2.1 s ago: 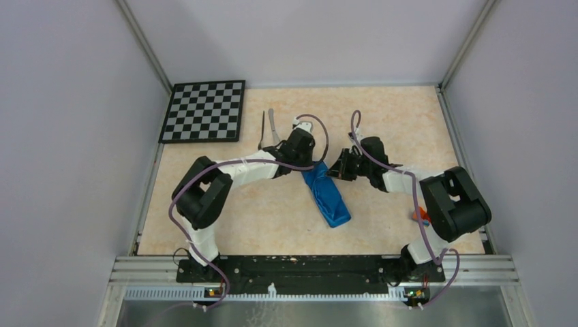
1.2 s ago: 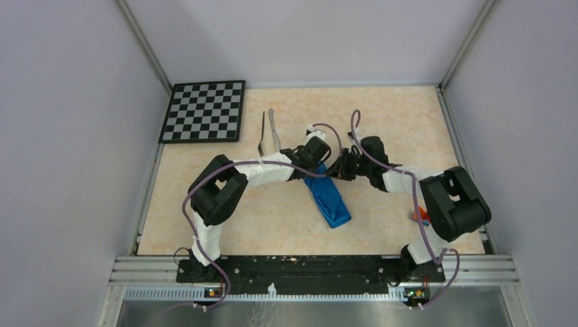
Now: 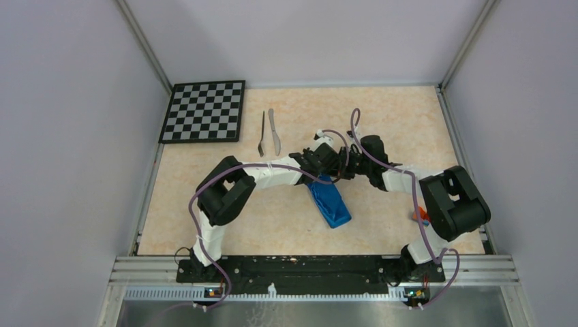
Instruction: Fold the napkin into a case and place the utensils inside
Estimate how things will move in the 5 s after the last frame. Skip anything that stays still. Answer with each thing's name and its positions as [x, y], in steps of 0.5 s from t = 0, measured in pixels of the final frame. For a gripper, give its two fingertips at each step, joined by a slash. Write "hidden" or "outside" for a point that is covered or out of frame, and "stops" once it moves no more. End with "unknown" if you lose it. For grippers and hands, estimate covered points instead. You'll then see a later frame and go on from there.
robot's right gripper: [323, 172]/[323, 172] [321, 171]/[321, 171] [313, 177]/[313, 177] [307, 174]/[307, 174] [311, 168]/[314, 169] [308, 173]/[308, 173] [311, 168]/[314, 169] [309, 174]/[312, 176] [306, 169]/[308, 170] [311, 168]/[317, 171] [319, 167]/[319, 167]

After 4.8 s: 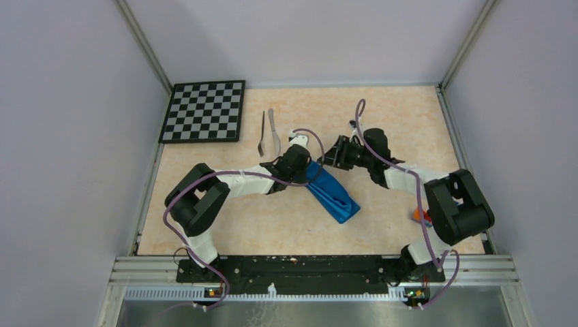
robot's left gripper: [303, 173]/[303, 173] [304, 173]/[304, 173] [305, 171]/[305, 171] [292, 173]/[304, 172] [302, 176]/[302, 176] [306, 174]/[307, 174] [307, 178]/[316, 177] [310, 194]/[319, 192] [318, 198]/[322, 196] [316, 201]/[318, 199] [320, 203]/[323, 201]
robot's right gripper: [318, 160]/[324, 162] [309, 176]/[309, 176] [299, 172]/[299, 173] [303, 172]/[303, 172] [306, 172]/[306, 172] [322, 176]/[323, 176] [333, 202]/[334, 201] [328, 196]/[338, 192] [325, 202]/[335, 196] stops

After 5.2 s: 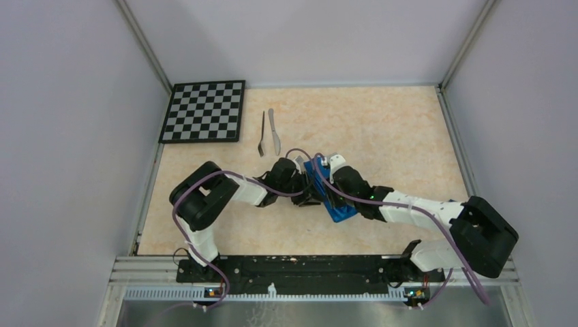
robot's left gripper: [320, 202]/[324, 200] [322, 201]/[323, 200] [323, 200]/[323, 200] [323, 200]/[323, 200] [323, 200]/[323, 200] [311, 196]/[311, 196] [320, 179]/[320, 179] stops
robot's right gripper: [326, 196]/[333, 192] [326, 199]/[333, 196] [326, 199]/[331, 196] [327, 196]/[327, 196] [325, 199]/[325, 198] [326, 198]/[326, 198] [325, 198]/[325, 198] [324, 190]/[330, 189] [329, 214]/[331, 215] [326, 201]/[329, 201] [331, 203]/[340, 202]

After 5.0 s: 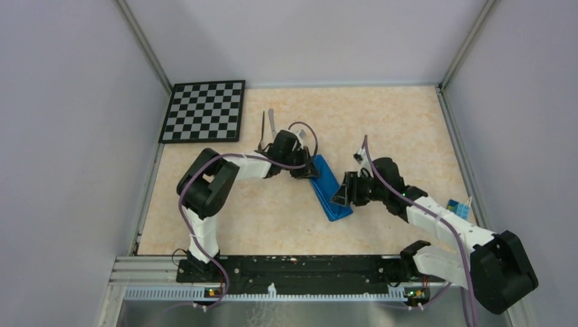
blue folded napkin: [330, 188] [328, 188] [328, 187] [305, 193] [294, 205] [307, 204] [316, 198] [319, 197] [321, 196] [320, 191] [327, 164]
robot's left gripper: [317, 176]/[319, 175] [271, 151]/[284, 148] [251, 183]/[265, 179] [250, 182]/[263, 178] [251, 181]/[263, 177] [257, 179]/[268, 175] [295, 180]/[303, 178] [312, 172]/[317, 170] [294, 159]/[308, 157] [249, 175]/[266, 173] [257, 187]/[272, 186]
robot's right gripper: [331, 200]/[340, 199] [316, 197]/[330, 190] [318, 200]/[326, 194] [312, 196]/[312, 196] [292, 212]/[292, 212] [320, 198]/[321, 200] [327, 184]/[332, 184] [328, 226]/[328, 226] [319, 206]/[331, 201] [317, 206]/[326, 202] [324, 169]/[333, 172]

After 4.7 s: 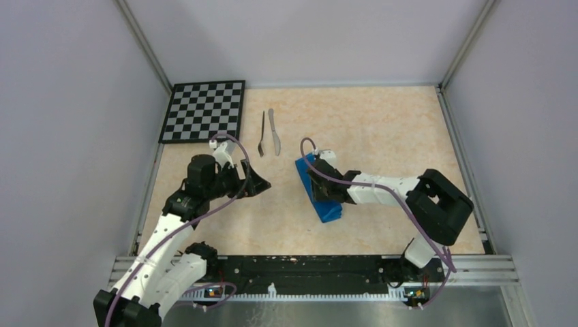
blue folded napkin: [319, 188] [335, 143] [334, 122] [362, 124] [382, 126] stops
dark metal fork: [262, 135] [262, 135] [262, 135] [262, 135] [262, 135] [262, 135] [262, 135] [265, 114] [275, 107] [274, 106] [277, 120]
robot's left gripper: [254, 186]/[270, 184] [259, 188]/[273, 188] [264, 188]/[277, 188] [269, 186]/[281, 186] [269, 182]/[283, 179] [259, 147]/[272, 144] [256, 144]/[266, 144] [265, 138]/[265, 138] [284, 127]/[284, 127] [283, 121]/[283, 121] [287, 122]/[287, 122]
robot's right gripper: [316, 194]/[324, 193] [335, 144]/[343, 147] [335, 121]/[343, 123] [364, 123]/[371, 126] [369, 123]/[384, 127] [313, 154]/[324, 157] [319, 159]/[329, 161] [320, 157]/[330, 160] [290, 147]/[294, 150] [295, 130]/[294, 133] [292, 133]/[291, 135]

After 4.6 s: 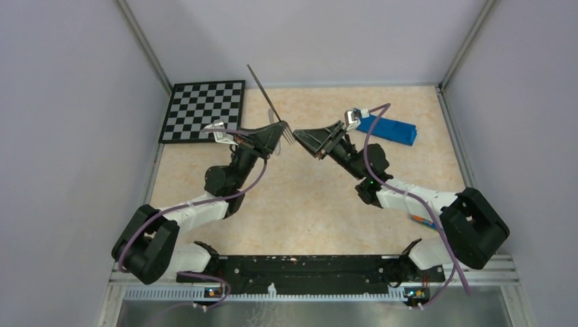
dark metal fork: [272, 106] [279, 125] [287, 144] [291, 162] [290, 176] [289, 188] [288, 188] [289, 186] [291, 184] [314, 159] [387, 125]
robot's left gripper: [284, 121]/[284, 121] [288, 123]/[288, 123] [255, 131]/[267, 133] [260, 150]/[268, 149] [262, 142]/[277, 153] [280, 191]/[282, 196] [280, 193]/[280, 193] [282, 191]/[282, 191] [284, 189]/[284, 189] [284, 182]/[286, 184] [296, 147]/[307, 145]
robot's right gripper: [294, 131]/[294, 133] [290, 135]/[290, 135] [312, 147]/[312, 147] [316, 160]/[316, 160] [318, 172]/[318, 172] [313, 180]/[313, 180] [311, 182]/[313, 178] [311, 176]/[311, 175] [312, 172]/[313, 171] [314, 168]/[314, 168] [417, 127]/[418, 127]

